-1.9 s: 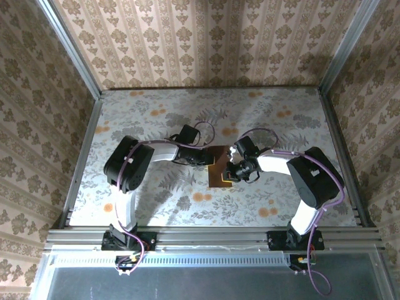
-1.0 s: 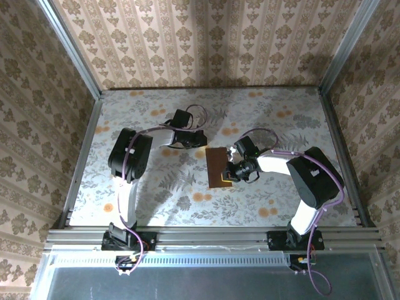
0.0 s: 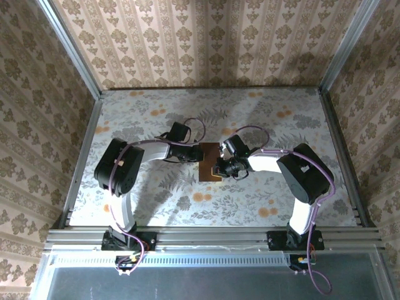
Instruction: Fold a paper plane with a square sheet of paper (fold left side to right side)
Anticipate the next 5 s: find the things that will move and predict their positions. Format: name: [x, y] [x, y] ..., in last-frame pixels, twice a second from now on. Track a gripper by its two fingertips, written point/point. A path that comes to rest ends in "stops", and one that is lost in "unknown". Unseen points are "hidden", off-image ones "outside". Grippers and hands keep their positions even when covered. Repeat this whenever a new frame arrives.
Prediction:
robot's left gripper: [203, 158]/[203, 158] [204, 158]/[204, 158] [205, 162]/[205, 162] [205, 161]/[205, 161] [205, 161]/[205, 161] [205, 162]/[205, 162] [206, 162]/[206, 162] [200, 156]/[206, 157] [210, 168]/[221, 178] [215, 167]/[226, 180] [215, 169]/[219, 173]
robot's right gripper: [214, 174]/[214, 174] [212, 170]/[216, 171] [222, 171]/[227, 172] [221, 177]/[226, 179] [219, 176]/[223, 178] [218, 170]/[222, 172] [218, 161]/[221, 162] [221, 162]/[221, 162] [219, 154]/[219, 154] stops

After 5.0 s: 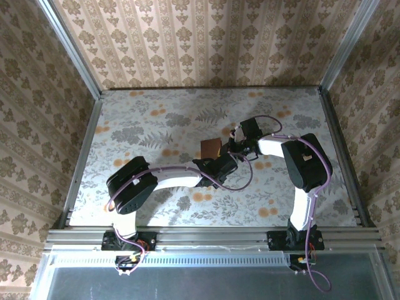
robot's left gripper: [215, 169]/[219, 173] [217, 171]/[217, 171] [215, 171]/[215, 171] [217, 169]/[217, 169] [217, 169]/[217, 169] [215, 169]/[215, 169] [211, 169]/[212, 169] [209, 168]/[209, 168] stops
robot's right gripper: [219, 155]/[219, 155] [217, 151]/[220, 152] [234, 137]/[237, 140] [231, 170]/[232, 170] [224, 176]/[224, 176] stops

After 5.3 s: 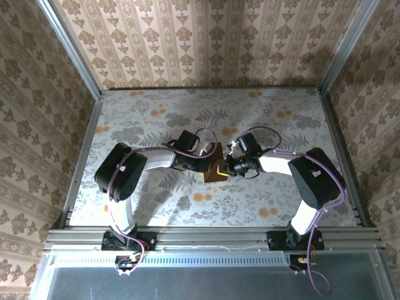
robot's left gripper: [208, 168]/[208, 168] [209, 168]/[209, 168] [209, 168]/[209, 168] [206, 167]/[209, 168] [205, 165]/[206, 165] [212, 176]/[212, 176] [211, 179]/[211, 179] [210, 180]/[210, 180] [208, 182]/[208, 182] [209, 175]/[209, 175] [207, 178]/[207, 178]
robot's right gripper: [218, 171]/[219, 172] [212, 166]/[213, 166] [214, 170]/[215, 170] stops

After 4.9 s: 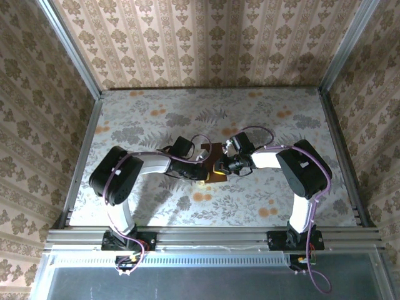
robot's left gripper: [208, 178]/[208, 178] [207, 179]/[207, 179] [207, 179]/[207, 179] [207, 179]/[207, 179] [207, 178]/[207, 178] [208, 177]/[208, 177] [208, 177]/[208, 177] [208, 177]/[208, 177] [213, 168]/[213, 168] [215, 173]/[215, 173] [212, 177]/[212, 177]
robot's right gripper: [215, 171]/[215, 171] [214, 170]/[214, 171] [210, 172]/[210, 172] [210, 173]/[211, 173] [214, 169]/[215, 170] [222, 163]/[222, 163] [231, 154]/[232, 154] [219, 163]/[219, 163] stops

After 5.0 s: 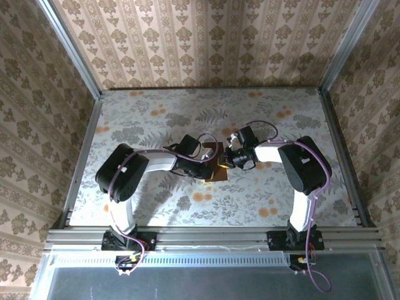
brown paper sheet: [214, 162] [214, 162] [214, 162] [214, 162] [214, 161] [214, 161] [214, 161] [214, 161] [215, 145] [219, 123] [217, 119]
robot's left gripper: [212, 177]/[212, 177] [203, 176]/[207, 177] [204, 160]/[210, 161] [202, 161]/[208, 161] [204, 162]/[206, 162] [205, 159]/[205, 159] [205, 158]/[205, 158] [202, 162]/[205, 163] [195, 150]/[203, 152] [186, 131]/[195, 138] [202, 132]/[205, 138]
robot's right gripper: [219, 164]/[219, 164] [219, 164]/[219, 164] [217, 162]/[219, 163] [221, 162]/[224, 164] [222, 160]/[225, 162] [220, 158]/[226, 162] [215, 158]/[222, 162] [212, 160]/[216, 162] [215, 147]/[215, 148] [223, 126]/[223, 126] [217, 125]/[217, 125]

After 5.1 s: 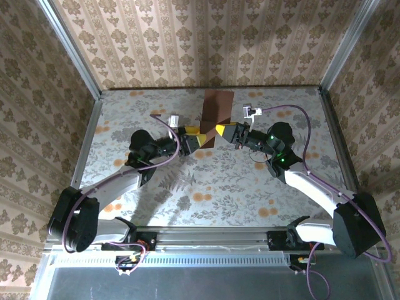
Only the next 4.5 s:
brown paper sheet: [216, 119] [218, 120] [214, 122] [200, 140] [191, 153] [193, 158] [198, 159] stops
robot's left gripper: [203, 131]/[206, 137] [206, 133]/[206, 134] [205, 135]/[205, 135] [194, 145]/[194, 145] [177, 158]/[177, 158] [192, 164]/[192, 164] [201, 167]/[205, 167] [207, 160]/[215, 160] [188, 152]/[198, 151] [174, 155]/[184, 153]
robot's right gripper: [217, 125]/[217, 125] [217, 126]/[218, 125] [224, 130]/[231, 127] [249, 144]/[270, 147] [255, 149]/[277, 153] [256, 152]/[278, 156] [255, 153]/[276, 157] [249, 155]/[269, 160] [224, 155]/[236, 159] [206, 155]/[213, 157]

